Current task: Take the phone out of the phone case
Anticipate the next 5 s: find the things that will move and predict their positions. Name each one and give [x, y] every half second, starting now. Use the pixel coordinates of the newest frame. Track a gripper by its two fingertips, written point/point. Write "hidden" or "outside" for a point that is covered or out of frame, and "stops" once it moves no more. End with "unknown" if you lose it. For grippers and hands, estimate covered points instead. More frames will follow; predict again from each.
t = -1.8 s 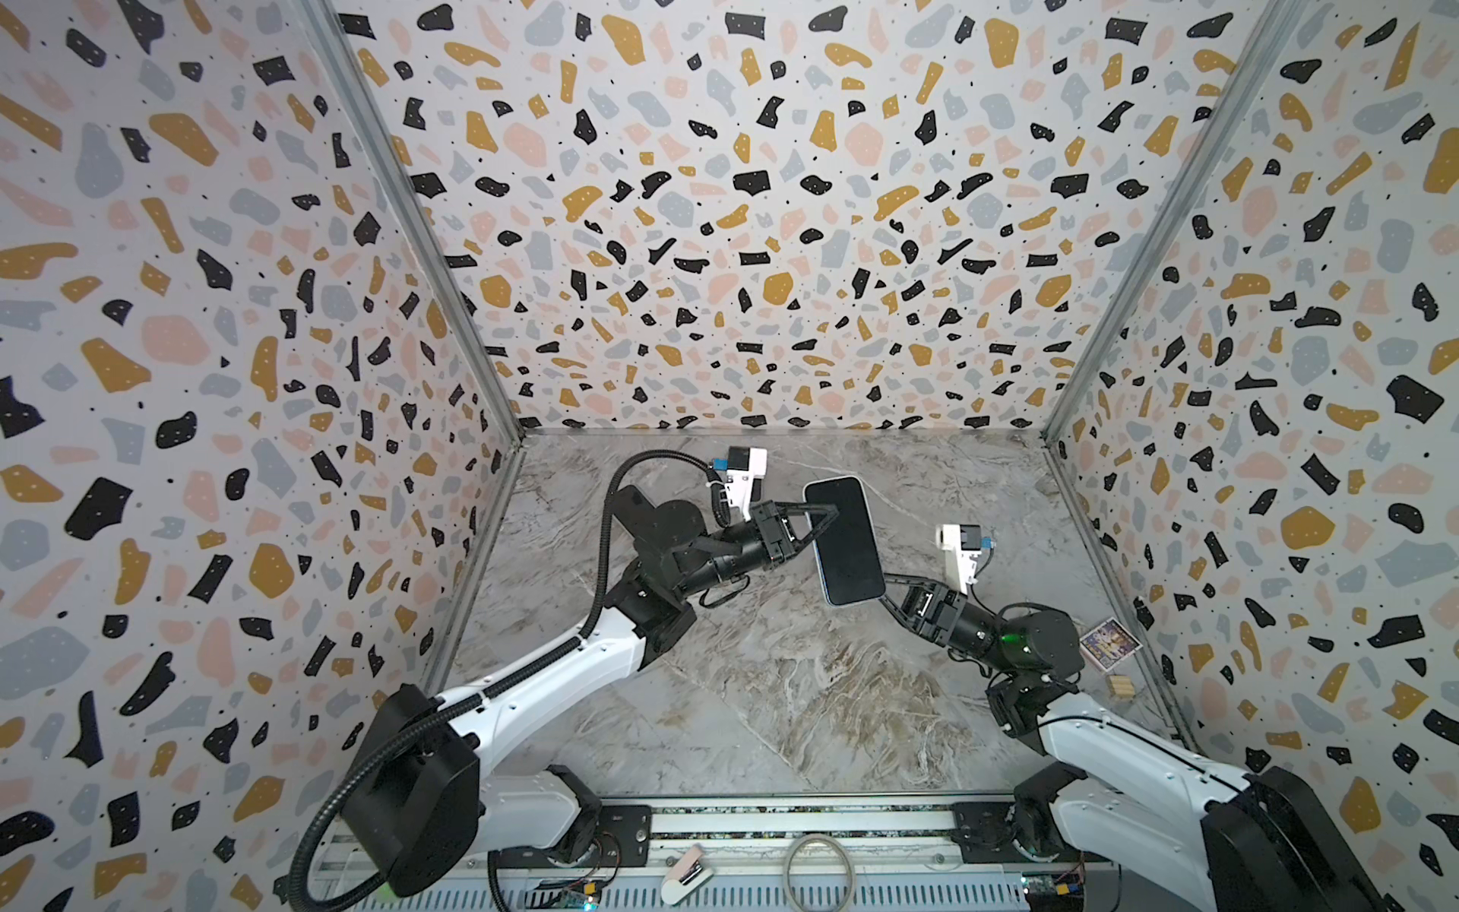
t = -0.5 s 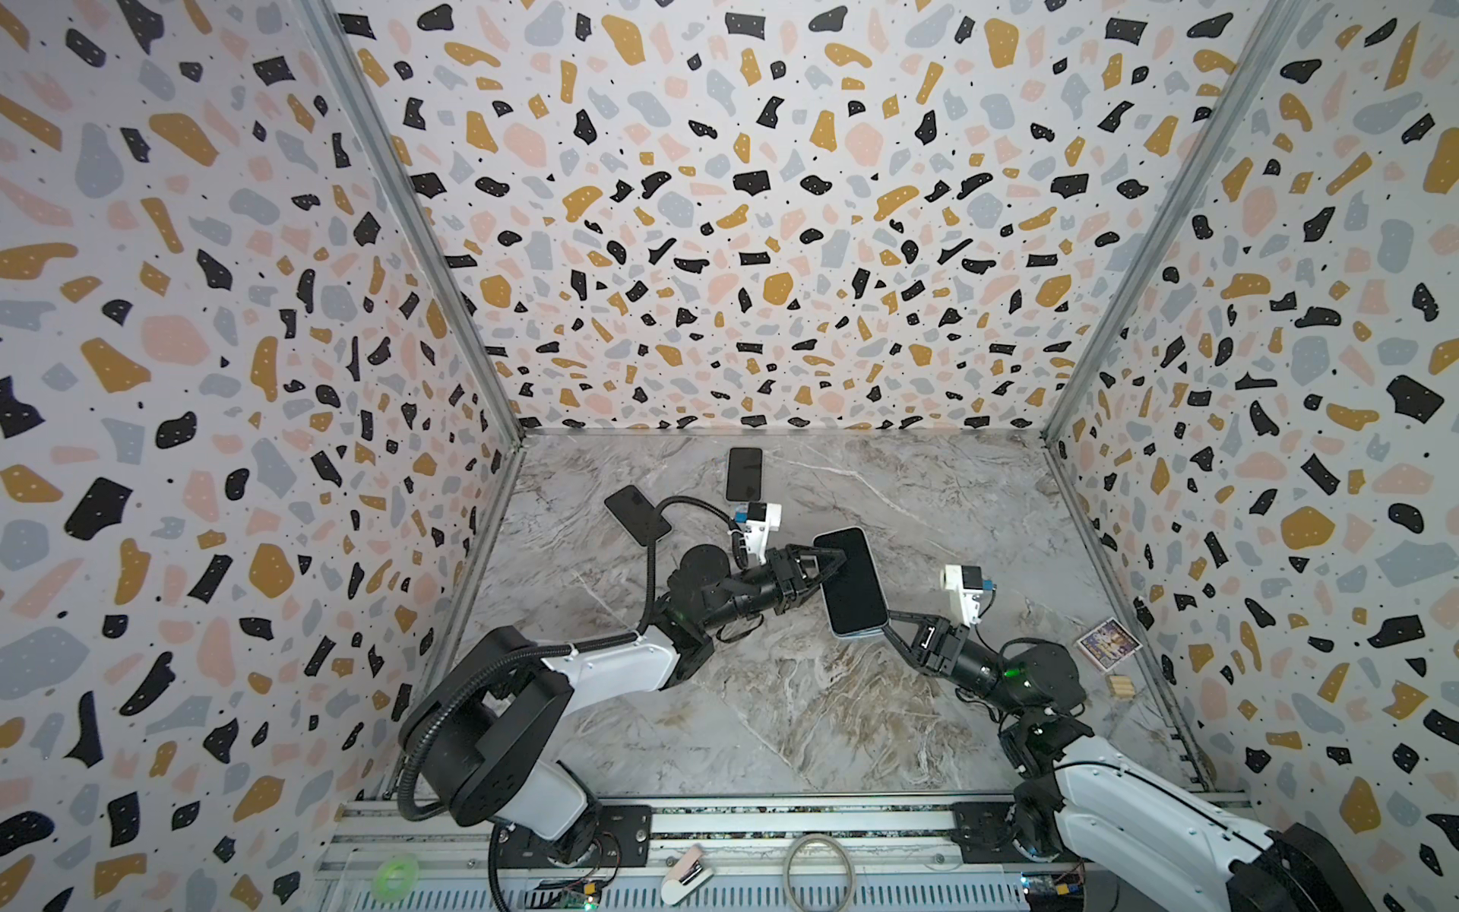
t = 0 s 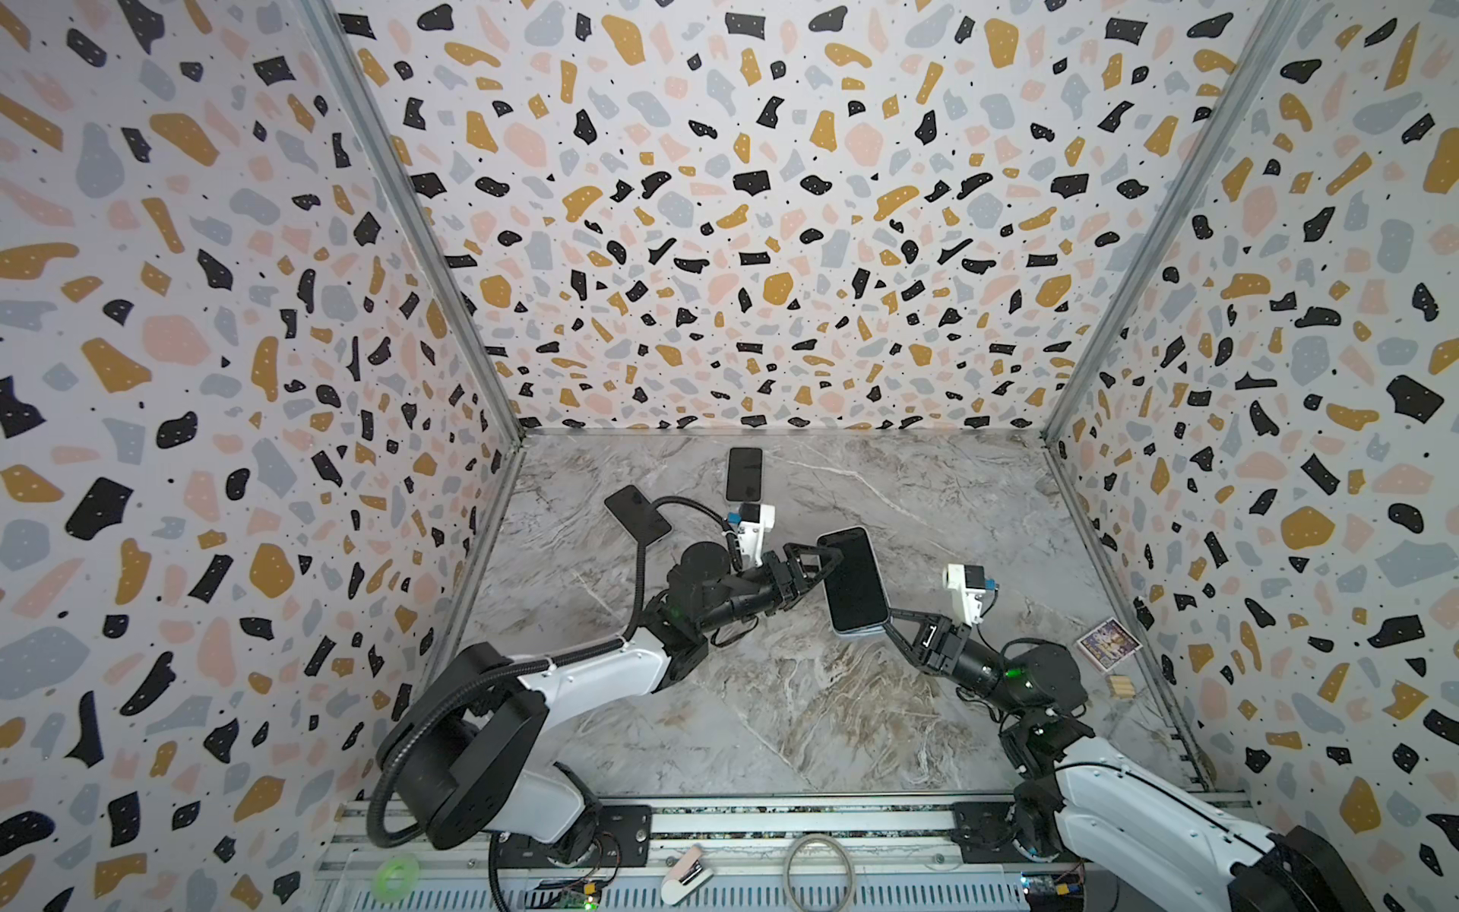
left gripper: [843, 554]/[837, 565] [811, 504]/[792, 555] [854, 572]/[820, 556] [864, 592]/[809, 608] [865, 591]/[812, 611] [863, 585]/[820, 602] [860, 580]/[829, 594] [861, 577]/[836, 591] [863, 575]/[843, 589] stops

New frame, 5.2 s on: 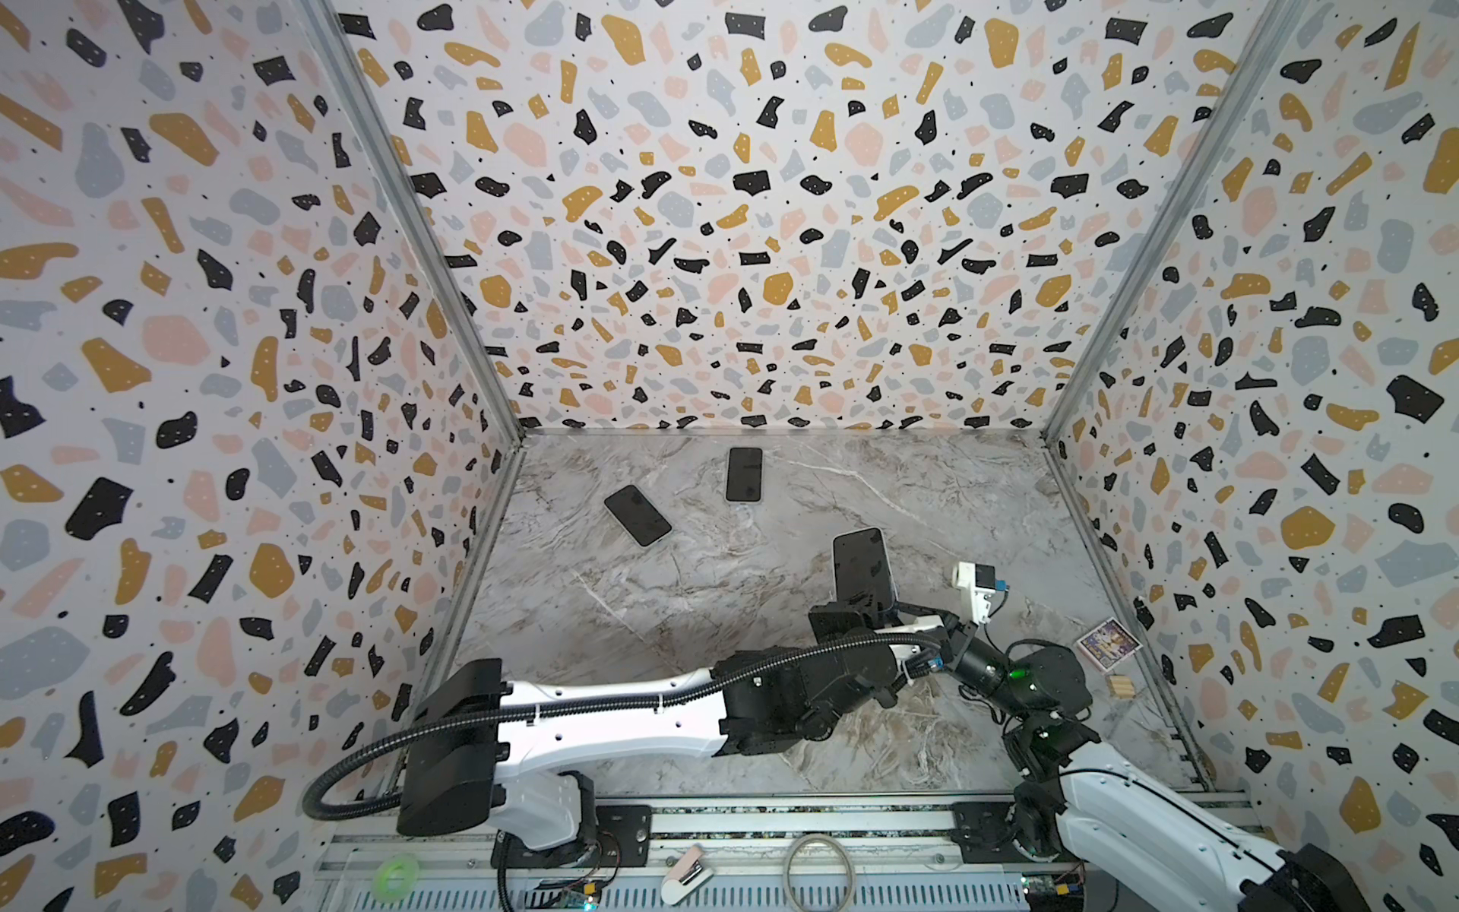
black phone: [864, 577] [862, 585] [864, 589] [856, 588] [842, 586] [834, 599] [822, 621] [811, 653] [808, 668] stops
light blue phone case: [864, 579] [867, 587] [869, 591] [865, 588] [863, 583] [879, 589] [883, 601] [870, 618] [861, 627] [856, 635] [850, 644]
left gripper: [869, 579]/[855, 588] [866, 584]/[855, 589] [867, 586]/[855, 591] [863, 584]/[848, 588] [853, 584]/[835, 587] [843, 600]/[828, 602] [829, 625]/[815, 627] [818, 658]/[804, 661] [815, 680]/[801, 681] [814, 692]/[800, 692] [814, 700]/[799, 700]
right gripper: [894, 602]/[889, 620] [892, 605]/[890, 621] [894, 607]/[891, 622] [890, 609]/[888, 622] [887, 610]/[885, 623] [898, 615]/[896, 624] [900, 624]/[898, 630] [888, 637]/[887, 644] [881, 646]/[880, 653] [876, 652]/[875, 659] [871, 660]/[870, 667]

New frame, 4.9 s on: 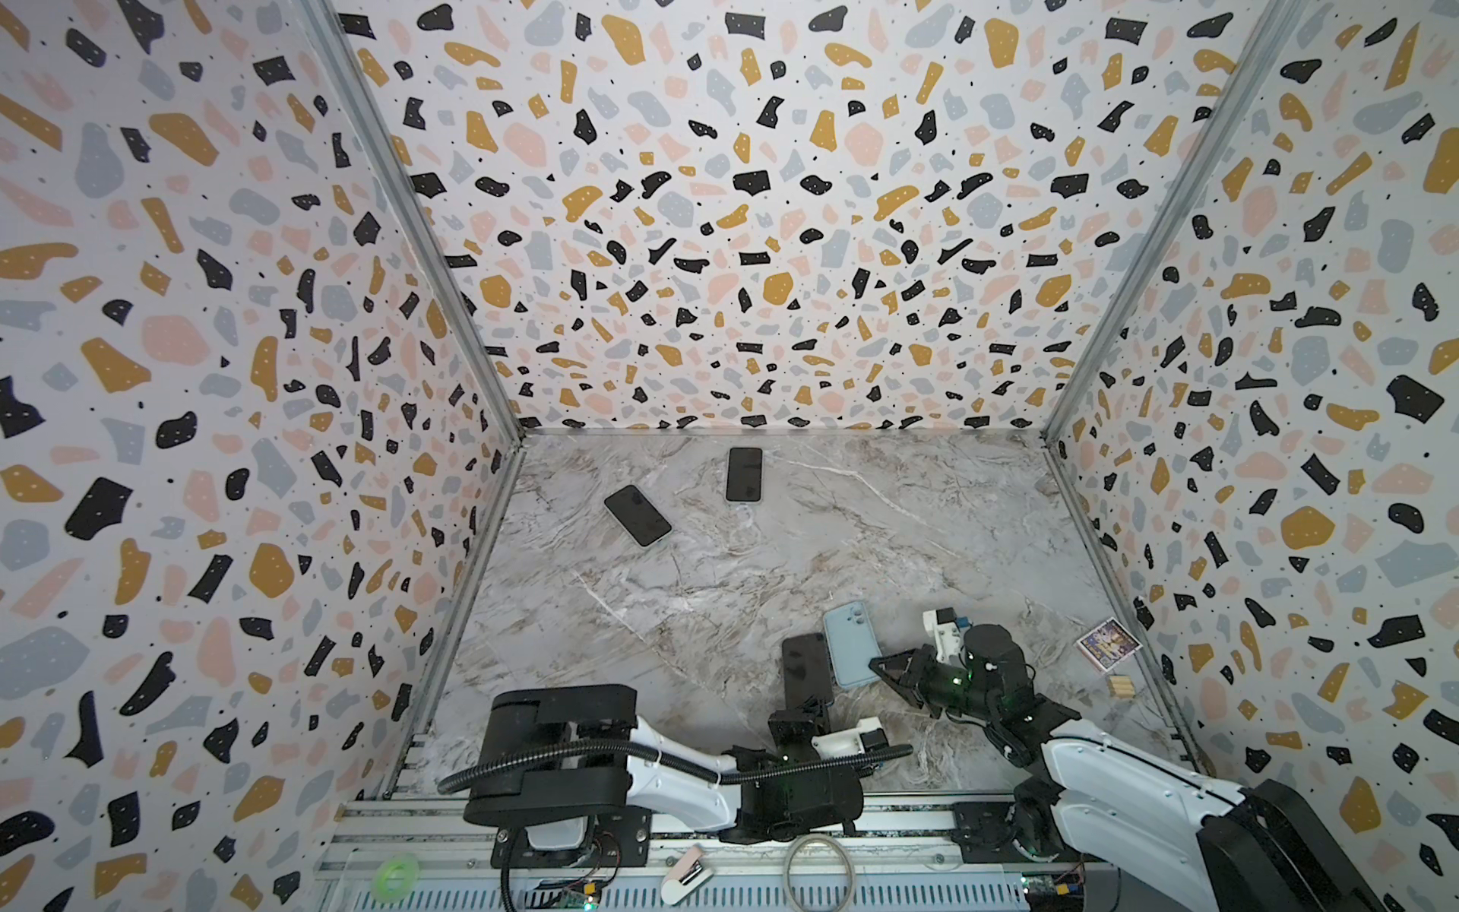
black phone: [807, 675] [802, 673] [800, 673] [793, 673] [777, 675] [749, 676] [720, 670] stops
light blue phone case: [850, 643] [848, 650] [846, 652] [836, 662] [823, 672] [797, 676] [768, 670] stops
left gripper: [814, 700]/[800, 700] [811, 698]/[793, 699] [796, 666]/[755, 691] [786, 639]/[711, 633] [754, 625]/[671, 624] [735, 612]/[645, 619] [723, 608]/[629, 613] [721, 604]/[627, 611] [719, 600]/[624, 608] [711, 580]/[622, 591] [688, 531]/[627, 548]
right gripper: [871, 659]/[871, 666] [868, 666]/[866, 673] [864, 670]/[864, 677] [856, 684]/[856, 691] [840, 698]/[838, 705] [810, 703]/[810, 712] [780, 697]/[780, 707] [780, 690]/[785, 709] [780, 682]/[790, 710] [786, 678]/[802, 717] [809, 677]/[837, 730]

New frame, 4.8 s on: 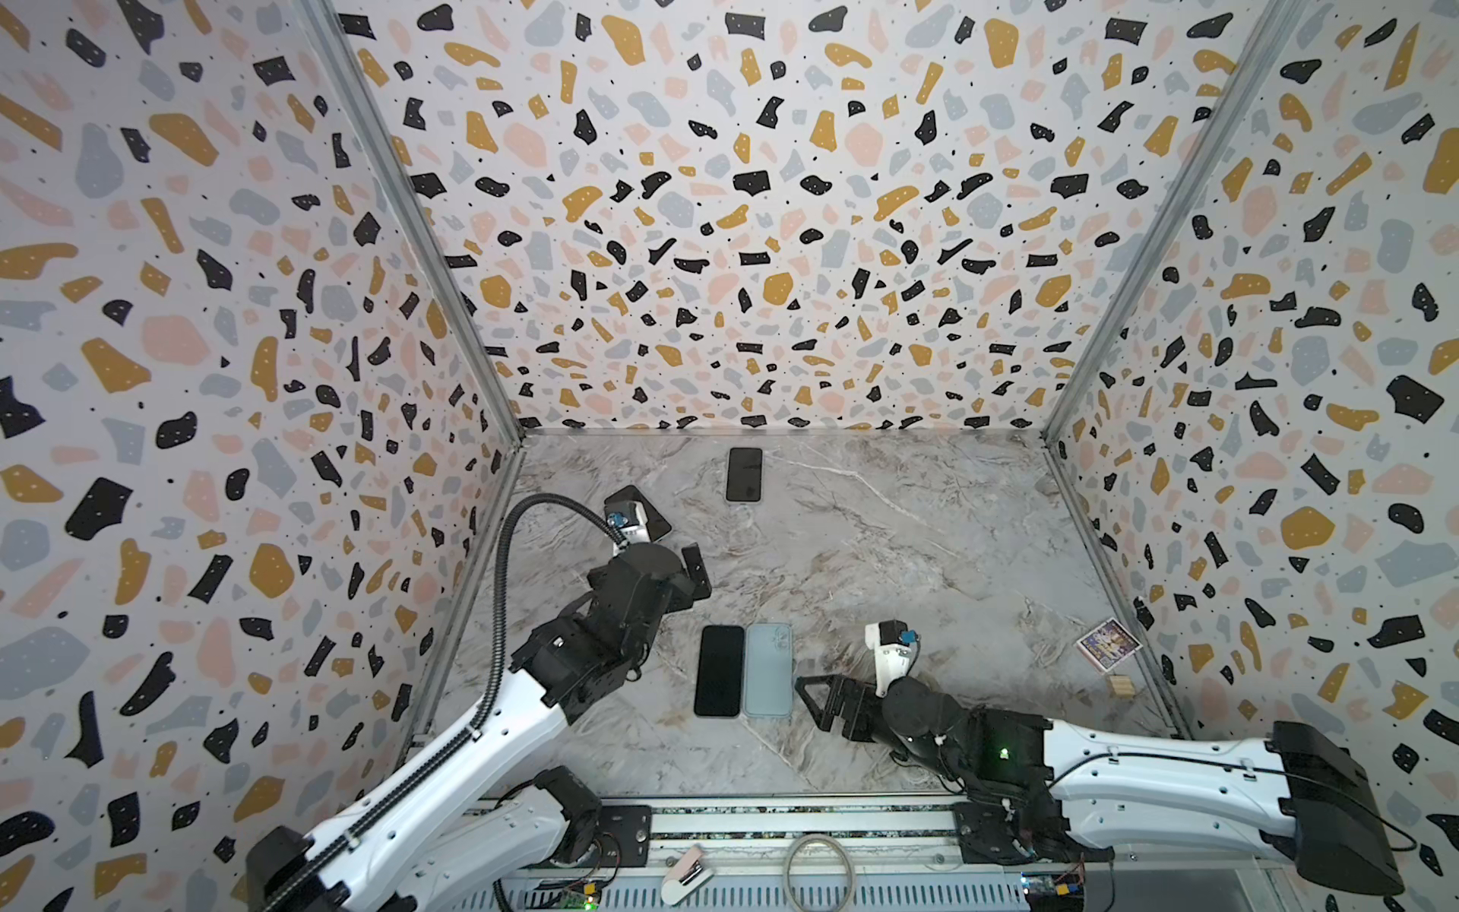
left gripper: [695, 545]/[622, 559] [672, 504]/[636, 527] [681, 485]/[625, 535] [675, 489]/[616, 541] [668, 495]/[609, 545] [668, 495]/[609, 543] [668, 495]/[609, 543] [670, 493]/[611, 538] [672, 495]/[613, 532] stops
right gripper: [798, 679]/[821, 727] [832, 673]/[869, 734] [856, 666]/[892, 732] [857, 667]/[891, 733] [857, 668]/[888, 734] [852, 668]/[884, 734] [846, 670]/[880, 736] [846, 670]/[880, 736] [850, 664]/[882, 730] stops

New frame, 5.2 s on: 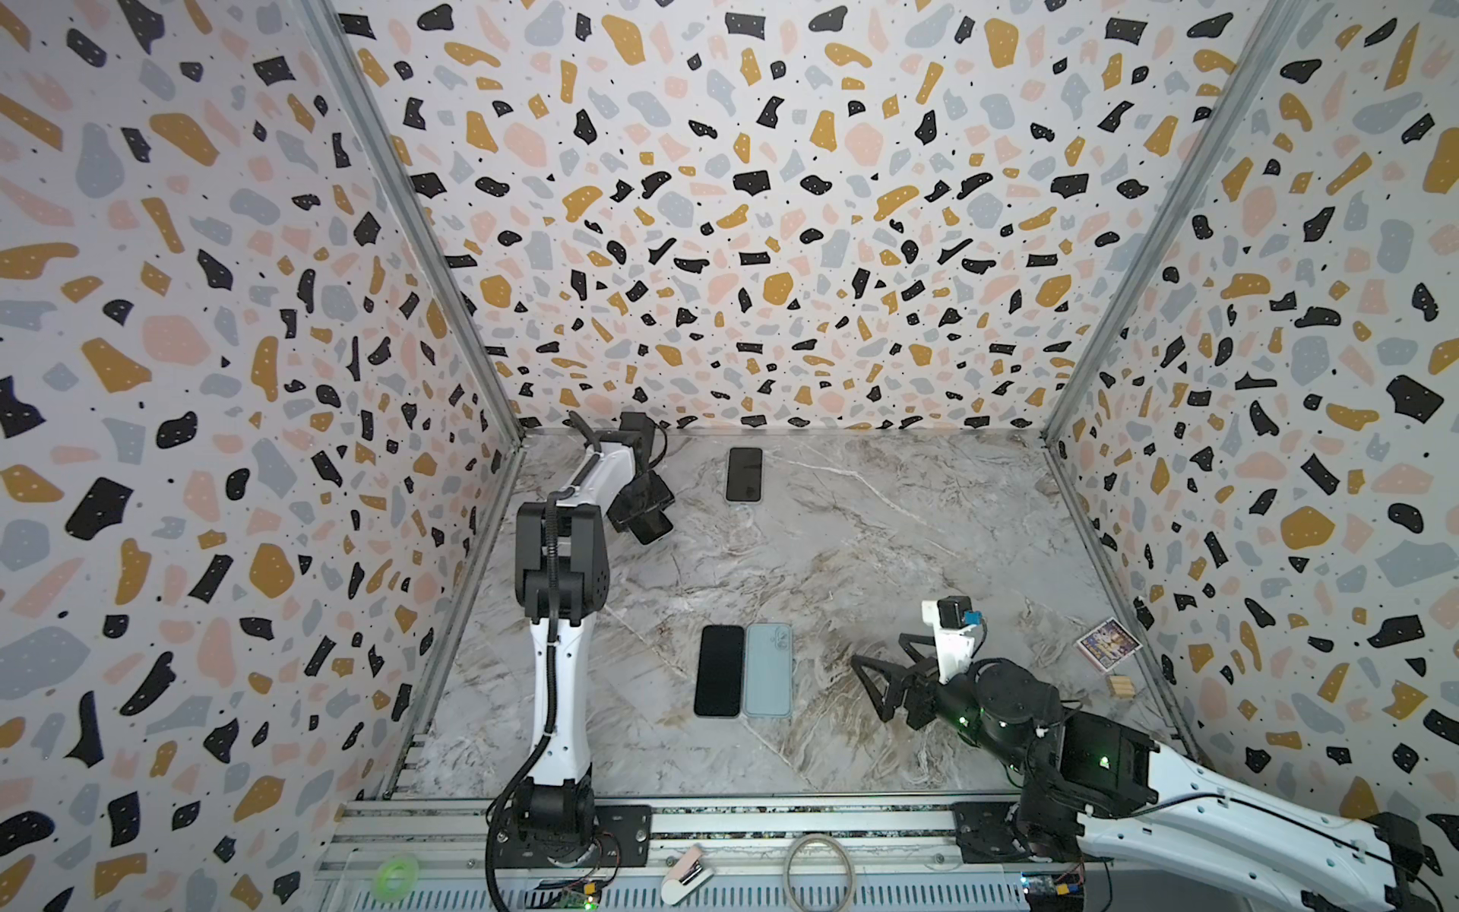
black phone in white case: [641, 515] [647, 523] [655, 535] [691, 537] [733, 538] [759, 541] [774, 546] [780, 549] [784, 552] [825, 515] [834, 506]
left gripper: [668, 495]/[618, 527] [670, 508]/[622, 533] [674, 527]/[628, 544] [710, 534]/[667, 544] [753, 540]/[715, 543] [779, 546]/[742, 545] [793, 551]/[756, 549] [801, 554]/[762, 552] [807, 556]/[766, 554] [793, 508]/[768, 547] [791, 492]/[807, 522]
right gripper: [853, 657]/[884, 720] [856, 637]/[886, 694] [852, 610]/[883, 657] [833, 575]/[865, 615] [811, 539]/[843, 571] [802, 524]/[826, 551] [800, 522]/[812, 546] [801, 523]/[809, 545] [802, 524]/[809, 545] [846, 488]/[850, 504] [846, 477]/[853, 488]

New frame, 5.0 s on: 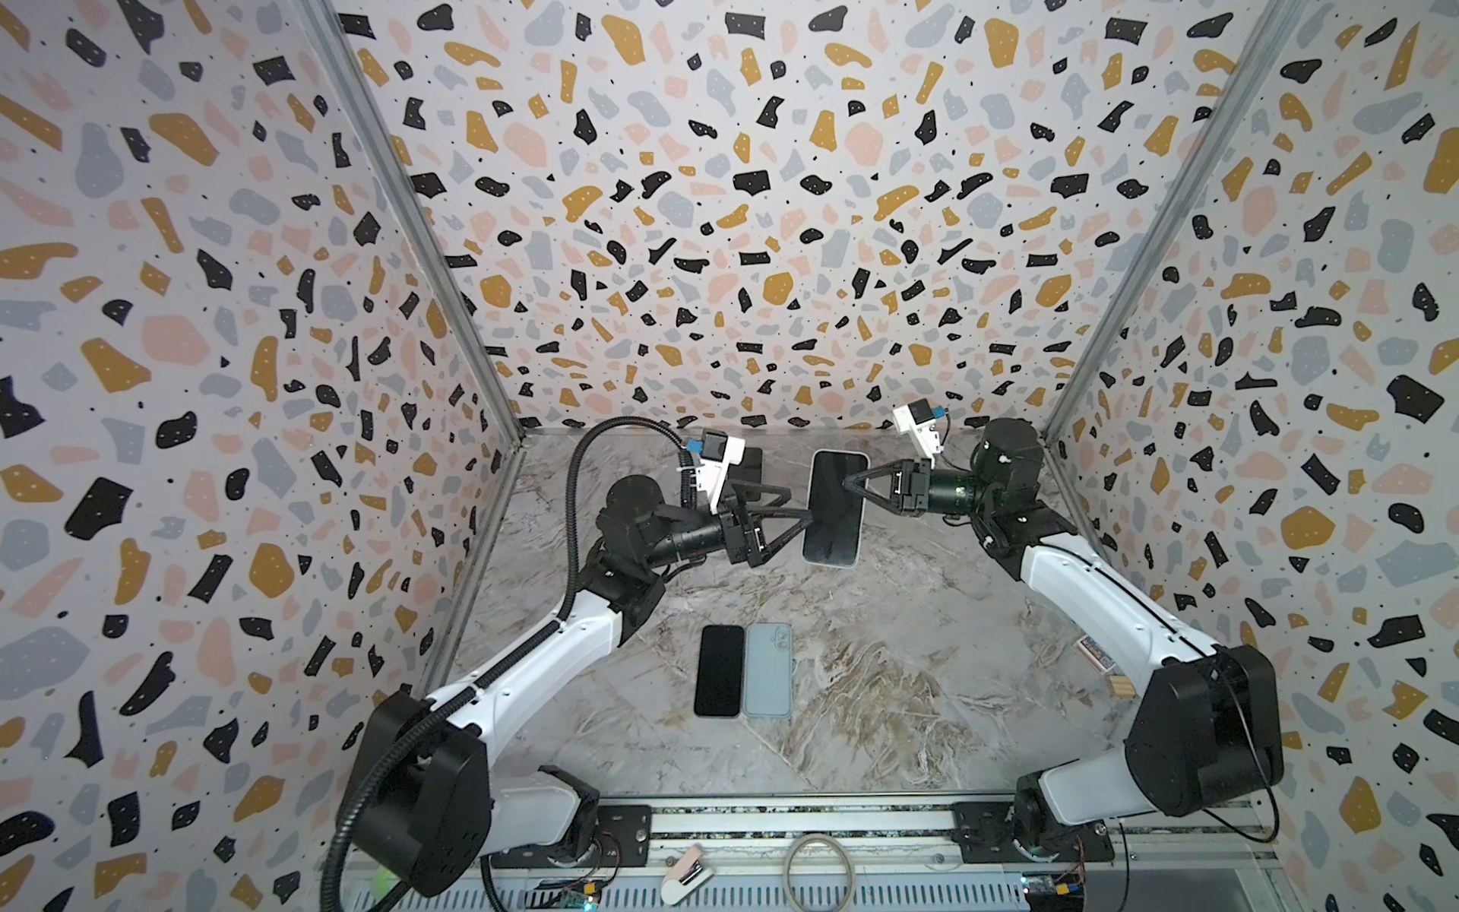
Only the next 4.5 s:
black phone in white case: [834, 506] [835, 511] [825, 522] [825, 523] [825, 524] [818, 476] [794, 457] [780, 482] [777, 493] [781, 497]
left gripper: [791, 492]/[807, 522] [807, 492]/[811, 514] [812, 492]/[809, 506] [816, 497]/[812, 506] [821, 502]/[814, 506] [805, 457]/[798, 467] [766, 445]/[766, 463] [744, 474]/[750, 489] [741, 487]/[748, 500] [746, 488]/[751, 503]
right gripper: [846, 477]/[853, 488] [846, 480]/[851, 489] [834, 490]/[841, 497] [833, 492]/[840, 499] [832, 495]/[839, 502] [885, 489]/[883, 506] [867, 521]/[866, 559] [836, 538]/[830, 578] [832, 546]/[823, 579] [834, 547]/[819, 572]

